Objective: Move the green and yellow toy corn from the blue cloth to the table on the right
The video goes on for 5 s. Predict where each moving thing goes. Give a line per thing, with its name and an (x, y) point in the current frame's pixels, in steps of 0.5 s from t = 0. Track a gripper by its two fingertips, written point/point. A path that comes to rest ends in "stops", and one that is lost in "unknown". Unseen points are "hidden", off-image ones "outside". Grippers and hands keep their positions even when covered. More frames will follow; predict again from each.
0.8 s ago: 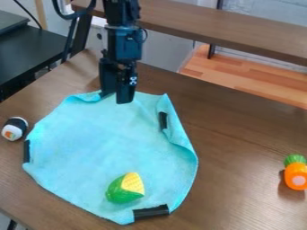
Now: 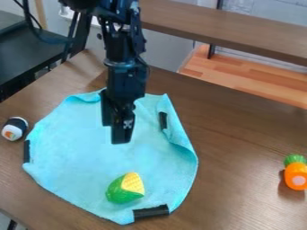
green and yellow toy corn: (125, 188) (125, 188) (125, 188) (130, 187) (138, 185) (145, 182) (169, 171) (198, 156) (226, 142) (234, 145) (241, 148)
black robot gripper: (108, 124)/(121, 142) (115, 142)/(125, 164) (121, 159)/(130, 186) (130, 167)/(139, 195) (140, 169)/(150, 196) (150, 170)/(161, 197) (172, 160)/(186, 184) (198, 146)/(215, 168) (223, 133)/(243, 152) (224, 125)/(246, 145) (226, 118)/(249, 138)

